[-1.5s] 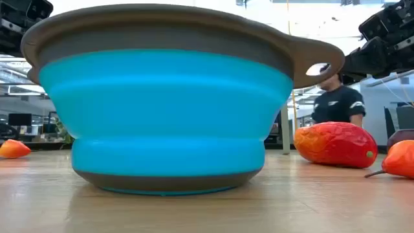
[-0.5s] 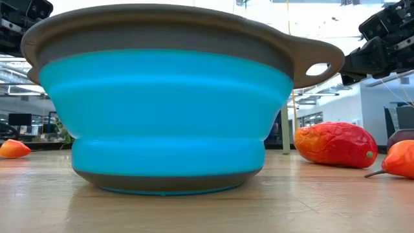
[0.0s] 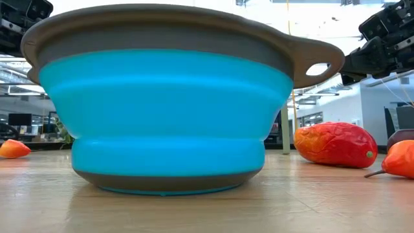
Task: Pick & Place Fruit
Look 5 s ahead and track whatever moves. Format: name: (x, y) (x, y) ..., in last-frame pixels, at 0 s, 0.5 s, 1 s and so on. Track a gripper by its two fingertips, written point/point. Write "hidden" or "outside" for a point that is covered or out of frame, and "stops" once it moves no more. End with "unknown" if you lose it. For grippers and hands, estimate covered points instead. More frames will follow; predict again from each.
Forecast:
robot's right gripper: (329, 68)/(328, 68) (329, 68)/(328, 68) (329, 68)/(328, 68) (329, 68)/(328, 68) (327, 57)/(326, 57) (325, 33)/(324, 34) (312, 20)/(312, 21) (311, 30)/(311, 30) (317, 37)/(317, 37) (320, 39)/(320, 39) (345, 44)/(345, 44)

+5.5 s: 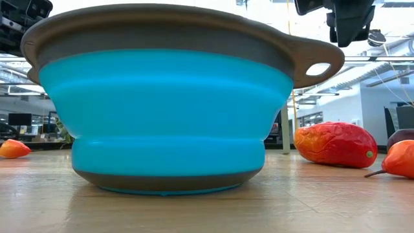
robot's right gripper: (343, 46)/(343, 46) (352, 49)/(354, 57) (357, 48)/(362, 64) (357, 46)/(361, 63) (356, 44)/(357, 64) (342, 44)/(349, 70) (313, 19)/(319, 59) (302, 18)/(310, 57) (290, 25)/(307, 58) (297, 32)/(317, 61) (322, 67)/(337, 72)

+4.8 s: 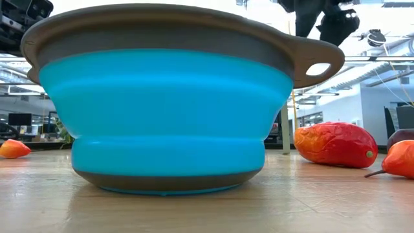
robot's right gripper: (302, 46)/(322, 64) (319, 70)/(340, 73) (316, 74)/(347, 79) (318, 97)/(352, 96) (312, 100)/(349, 99) (315, 112)/(353, 110) (314, 130)/(355, 129) (316, 155)/(358, 154) (311, 158)/(353, 160) stops

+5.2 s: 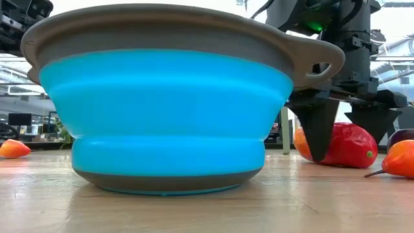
blue collapsible bowl: (176, 100) (176, 100) (176, 100) (176, 100) (176, 100) (177, 100) (175, 93) (170, 82) (166, 71) (154, 29) (175, 1)
robot's right gripper: (321, 160)/(362, 159) (303, 103)/(344, 119) (252, 52)/(285, 93) (245, 29)/(266, 81) (237, 68)/(258, 114) (238, 93)/(259, 129) (233, 110)/(257, 145) (241, 126)/(256, 143) (225, 119)/(226, 119) (189, 53)/(189, 54) (208, 5)/(208, 6)

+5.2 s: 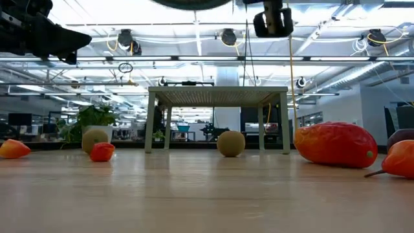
blue collapsible bowl: (193, 0) hidden (223, 0) (223, 4) (217, 16) (212, 29) (208, 46) (208, 62) (210, 68) stops
robot's right gripper: outside outside outside (234, 7)/(234, 8) (232, 29)/(232, 29) (229, 32)/(229, 33) (227, 54)/(227, 55) (228, 70)/(228, 70) (228, 70)/(228, 70) (226, 77)/(226, 77) (226, 77)/(227, 78)

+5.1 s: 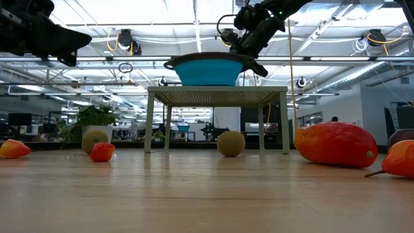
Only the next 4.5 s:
robot's right gripper: (226, 77)/(227, 78) (222, 74)/(226, 78) (224, 75)/(228, 79) (234, 50)/(237, 53) (248, 24)/(248, 24) (253, 7)/(253, 7) outside outside outside (300, 3)/(300, 3)

